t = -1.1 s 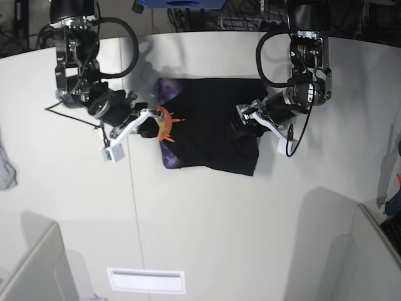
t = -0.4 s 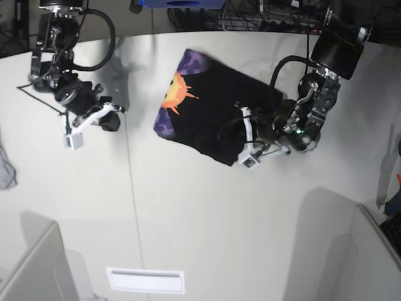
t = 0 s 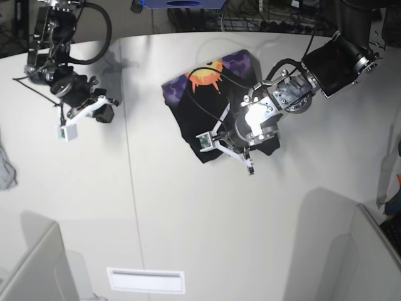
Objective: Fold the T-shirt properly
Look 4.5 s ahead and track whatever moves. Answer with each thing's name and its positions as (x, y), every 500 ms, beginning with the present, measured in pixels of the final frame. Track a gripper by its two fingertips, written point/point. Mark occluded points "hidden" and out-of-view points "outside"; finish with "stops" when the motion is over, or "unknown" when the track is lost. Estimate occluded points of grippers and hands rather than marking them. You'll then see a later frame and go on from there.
black T-shirt with sun print: (219, 107) (205, 105) (192, 101) (188, 101) stops
robot's left gripper: (228, 140)/(227, 137) (191, 131)/(191, 127) (184, 134)/(184, 130) (183, 142)/(183, 133) (171, 213)/(160, 173) (235, 130)/(235, 129) (207, 84)/(207, 84) (215, 93)/(215, 93) (244, 9)/(244, 9) outside
robot's right gripper: (107, 125)/(107, 125) (107, 121)/(107, 121) (108, 114)/(108, 114) (110, 114)/(110, 114) (111, 113)/(111, 113) (139, 95)/(139, 95) (158, 79)/(158, 79) (163, 78)/(163, 78) (136, 13)/(136, 13) outside

